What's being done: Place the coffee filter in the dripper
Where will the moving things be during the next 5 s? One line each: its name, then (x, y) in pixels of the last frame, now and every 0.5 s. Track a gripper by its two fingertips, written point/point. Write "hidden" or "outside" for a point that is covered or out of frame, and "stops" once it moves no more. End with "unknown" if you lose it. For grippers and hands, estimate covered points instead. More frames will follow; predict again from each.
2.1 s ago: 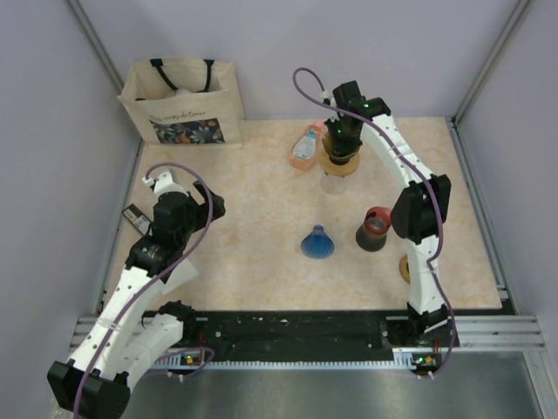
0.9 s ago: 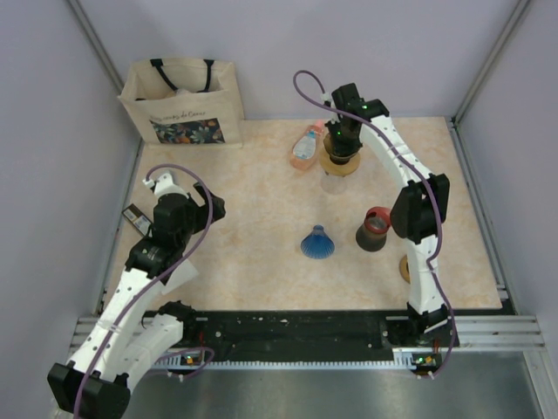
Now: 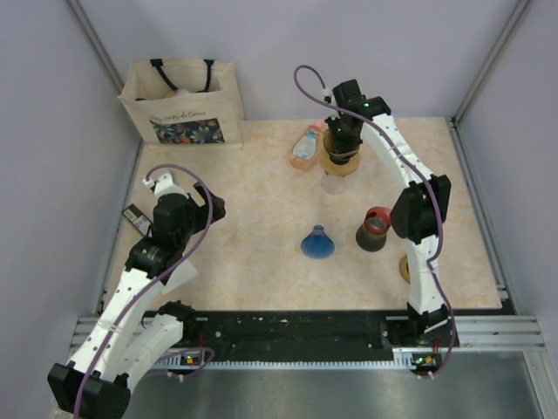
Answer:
wooden ring holder: (418, 269) (418, 269) (418, 269) (418, 269) (418, 269) (418, 269) (418, 269) (418, 269) (418, 269) (419, 267) (426, 247)
robot's left gripper: (195, 214)/(221, 200) (195, 214)/(221, 200) (195, 214)/(222, 200) (199, 213)/(225, 200) (208, 214)/(234, 205) (218, 223)/(243, 214) (223, 222)/(247, 212) (223, 223)/(247, 214) (219, 222)/(244, 213) (215, 221)/(240, 211) (213, 220)/(238, 210)
robot's right gripper: (336, 154)/(339, 153) (335, 152)/(340, 150) (336, 148)/(341, 147) (345, 132)/(377, 125) (373, 171)/(407, 172) (399, 201)/(430, 215) (421, 244)/(442, 270) (421, 260)/(432, 278) (423, 269)/(431, 282) (425, 274)/(425, 274) (430, 261)/(430, 262)

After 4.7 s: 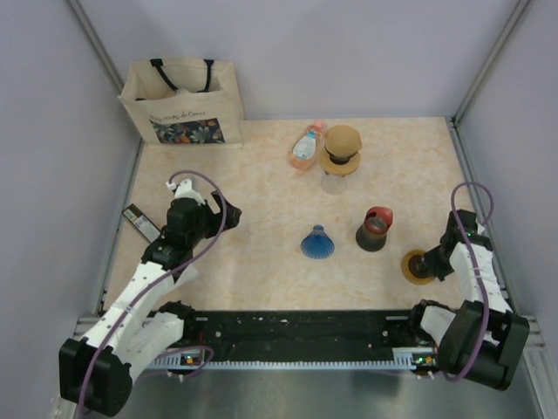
wooden ring holder: (419, 266) (430, 234) (369, 227) (320, 232) (314, 247) (311, 256) (315, 252) (314, 222) (313, 199) (310, 190) (327, 182)
robot's left gripper: (214, 220)/(239, 211) (215, 220)/(239, 211) (236, 215)/(257, 213) (277, 226)/(284, 255) (295, 226)/(288, 262) (305, 239)/(297, 262) (305, 250)/(304, 253) (306, 242)/(306, 245) (296, 194)/(297, 195) (297, 187)/(297, 186) (292, 187)/(298, 184)
robot's right gripper: (425, 272)/(425, 272) (436, 240)/(437, 241) (398, 198)/(398, 198) (321, 234)/(321, 234) (313, 246)/(313, 246) (312, 252)/(312, 252) (311, 252)/(313, 249) (334, 218)/(358, 205) (329, 212)/(348, 207) (317, 189)/(322, 193) (320, 187)/(320, 188)

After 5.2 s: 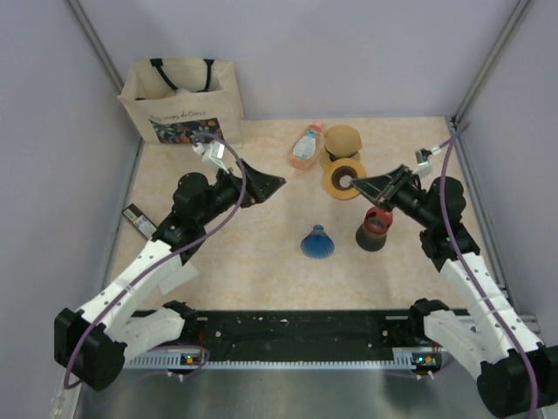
wooden ring holder: (345, 179) (370, 205) (375, 215) (375, 216) (376, 216) stops
robot's left gripper: (266, 184)/(283, 179) (226, 198)/(252, 190) (223, 201)/(250, 192) (223, 201)/(249, 193) (224, 201)/(250, 193) (224, 201)/(250, 193) (223, 201)/(250, 193) (227, 204)/(254, 199) (285, 236)/(306, 253) (301, 229)/(318, 244) (314, 232)/(314, 232)
robot's right gripper: (353, 182)/(353, 183) (378, 208)/(378, 209) (381, 219)/(382, 220) (383, 218)/(383, 219) (383, 217)/(385, 223) (385, 212)/(391, 223) (391, 209)/(400, 221) (393, 211)/(407, 225) (409, 198)/(431, 218) (408, 199)/(430, 218) (396, 198)/(416, 213)

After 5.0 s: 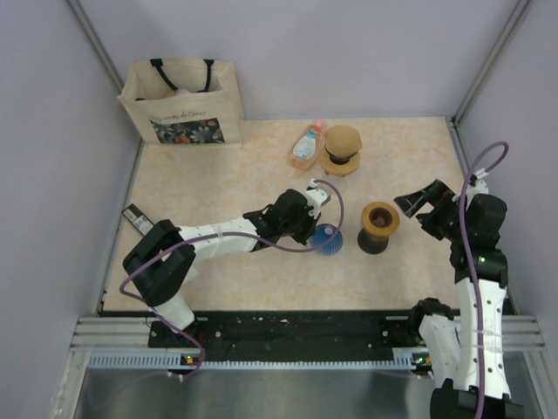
wooden ring holder: (380, 218) (380, 218) (380, 218) (380, 218) (380, 219) (380, 220) (376, 222) (363, 223) (356, 222) (354, 219) (351, 214)
blue ribbed cone dripper: (326, 239) (326, 234) (326, 228) (337, 218) (386, 196) (385, 203) (380, 209) (367, 211) (360, 211) (357, 208) (354, 202)
dark carafe with red rim: (376, 232) (376, 232) (376, 232) (376, 232) (376, 232) (375, 232) (372, 233) (359, 234) (353, 233) (352, 230) (349, 225)
robot's left gripper: (314, 231)/(314, 231) (311, 224)/(311, 224) (306, 228)/(306, 228) (298, 217)/(325, 220) (282, 192)/(307, 193) (291, 193)/(314, 193) (320, 188)/(341, 188) (344, 197)/(365, 200) (348, 210)/(353, 211) (346, 206)/(347, 206) (342, 204)/(343, 204)
robot's right gripper: (398, 198)/(418, 213) (370, 208)/(388, 215) (327, 219)/(345, 218) (336, 218)/(337, 218) (401, 199)/(402, 200) (396, 208)/(397, 209) (391, 214)/(392, 214) (377, 215)/(378, 215) (367, 216)/(368, 216) (367, 214)/(367, 214) (364, 209)/(364, 210)

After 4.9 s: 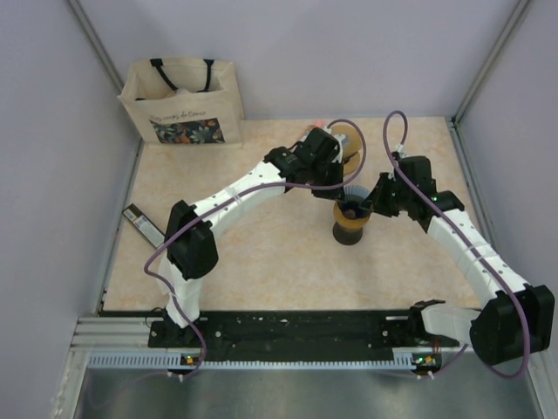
wooden ring holder: (351, 214) (351, 214) (354, 216) (358, 216) (363, 216) stops
blue ribbed cone dripper: (354, 202) (354, 202) (357, 203) (362, 204) (366, 204) stops
dark carafe with red rim: (349, 225) (349, 225) (350, 227) (355, 227) (359, 228) stops
white paper coffee filter: (176, 271) (176, 271) (176, 271) (176, 271) (176, 271) (176, 271) (176, 271) (179, 267) (187, 258) (195, 248) (200, 246)
robot's left gripper: (343, 203)/(344, 203) (342, 204)/(343, 204) (344, 203)/(347, 203) (345, 210)/(353, 211) (339, 206)/(365, 211) (293, 179)/(324, 185) (169, 220)/(195, 201) (164, 271)/(184, 248) (169, 268)/(184, 248) (186, 248)/(200, 231) (193, 244)/(210, 232)
robot's right gripper: (364, 210)/(364, 210) (364, 209)/(364, 209) (364, 209)/(366, 210) (363, 208)/(368, 210) (362, 204)/(379, 209) (373, 186)/(404, 196) (395, 183)/(427, 197) (392, 189)/(425, 201) stops

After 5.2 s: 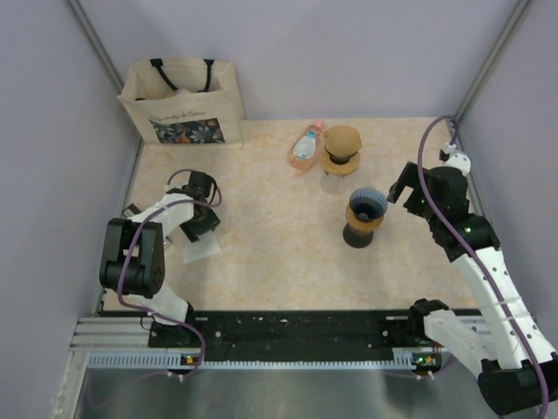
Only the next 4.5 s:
white paper coffee filter: (201, 246) (203, 247) (234, 222) (281, 215) (304, 228) (312, 237) (320, 243) (320, 237) (321, 231) (320, 227)
robot's left gripper: (198, 241)/(212, 232) (207, 238)/(207, 238) (228, 208)/(228, 208) (288, 224)/(288, 224) (306, 252)/(306, 252) (309, 248)/(309, 248) (306, 219)/(309, 254) (303, 211)/(312, 236) (317, 235)/(317, 235) (313, 237)/(313, 237)
robot's right gripper: (394, 188)/(425, 200) (395, 186)/(426, 198) (385, 187)/(416, 196) (335, 210)/(351, 205) (320, 220)/(336, 217) (312, 228)/(321, 229) (320, 229)/(320, 229) (326, 222)/(326, 222) (324, 216)/(324, 216) (343, 213)/(365, 201)

